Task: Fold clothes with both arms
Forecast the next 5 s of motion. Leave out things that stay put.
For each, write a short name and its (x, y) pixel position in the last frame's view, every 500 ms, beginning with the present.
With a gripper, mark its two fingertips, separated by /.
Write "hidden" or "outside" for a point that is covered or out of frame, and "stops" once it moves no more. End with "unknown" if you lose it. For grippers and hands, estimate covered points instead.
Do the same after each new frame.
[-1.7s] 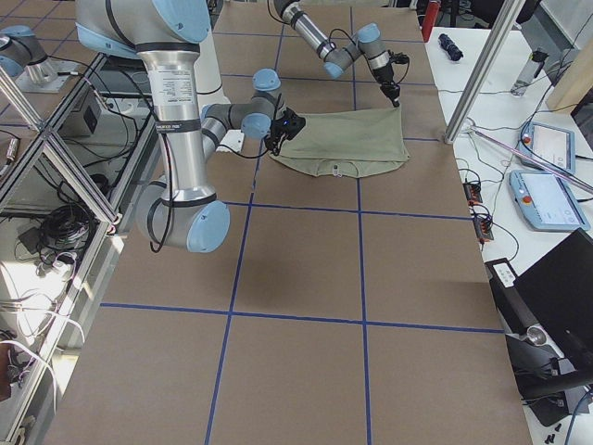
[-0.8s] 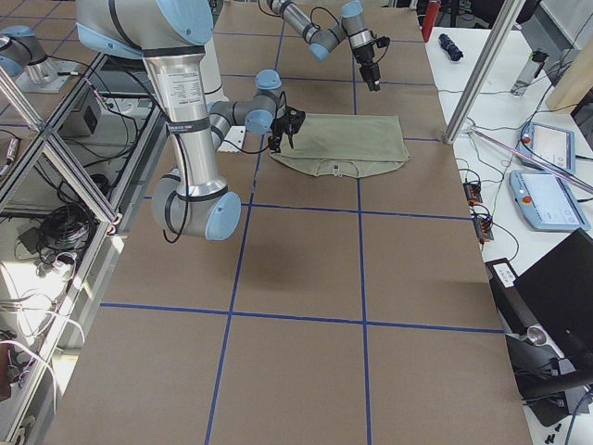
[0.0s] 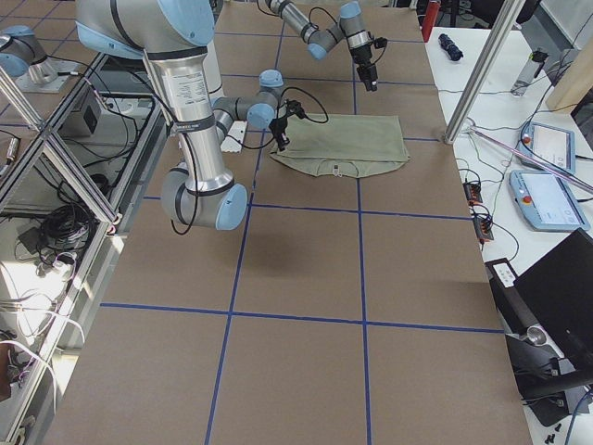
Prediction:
robot's right gripper: (281, 149)/(283, 151) (287, 151)/(287, 151) (278, 166)/(278, 167) (269, 162)/(271, 166) (274, 153)/(276, 164) (283, 150)/(277, 162) (286, 153)/(276, 165) (287, 154)/(275, 166) (284, 157)/(276, 165) (281, 158)/(280, 159) (282, 153)/(282, 154)

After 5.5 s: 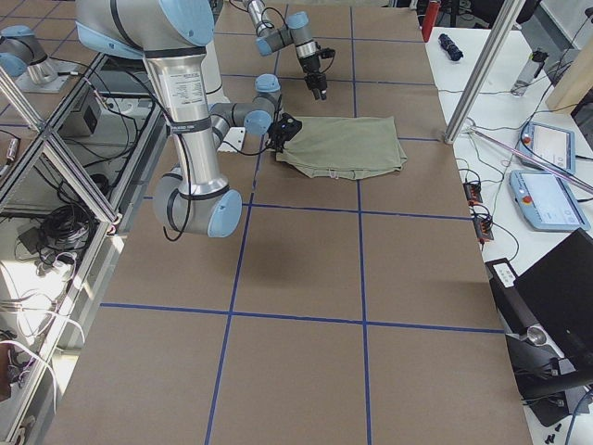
robot's left gripper: (319, 100)/(325, 100) (292, 110)/(298, 111) (281, 114)/(287, 116) (280, 117)/(283, 118) (281, 115)/(281, 115) (275, 100)/(276, 100) (287, 86)/(287, 86) (333, 87)/(334, 87) (357, 98)/(357, 98) (376, 107)/(377, 107) (381, 103)/(386, 105)
robot's right gripper: (282, 152)/(281, 152) (282, 152)/(281, 153) (282, 152)/(281, 152) (282, 151)/(281, 152) (282, 149)/(281, 150) (274, 143)/(273, 143) (286, 131)/(285, 132) (328, 132)/(328, 132) (351, 140)/(350, 141) (372, 157)/(370, 160) (397, 162)/(395, 176)

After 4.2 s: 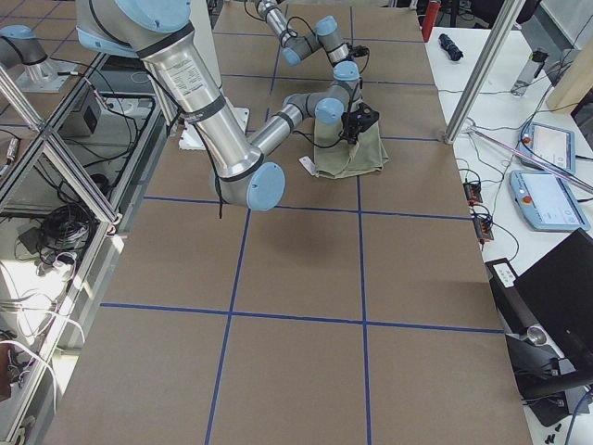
robot's left gripper: (361, 101)/(361, 101) (380, 106)/(382, 107) (381, 102)/(386, 103) (372, 80)/(374, 82) (368, 42)/(367, 45) (361, 11)/(359, 15) (356, 1)/(353, 6) outside/(350, 0) outside stops
robot's right gripper: (355, 144)/(355, 144) (381, 160)/(379, 166) (400, 163)/(397, 179) (405, 180)/(402, 201) (408, 219)/(410, 245) (387, 237)/(391, 266) (370, 242)/(374, 271) (367, 243)/(371, 272) (359, 247)/(363, 276) (355, 252)/(358, 281) (355, 252)/(359, 281)

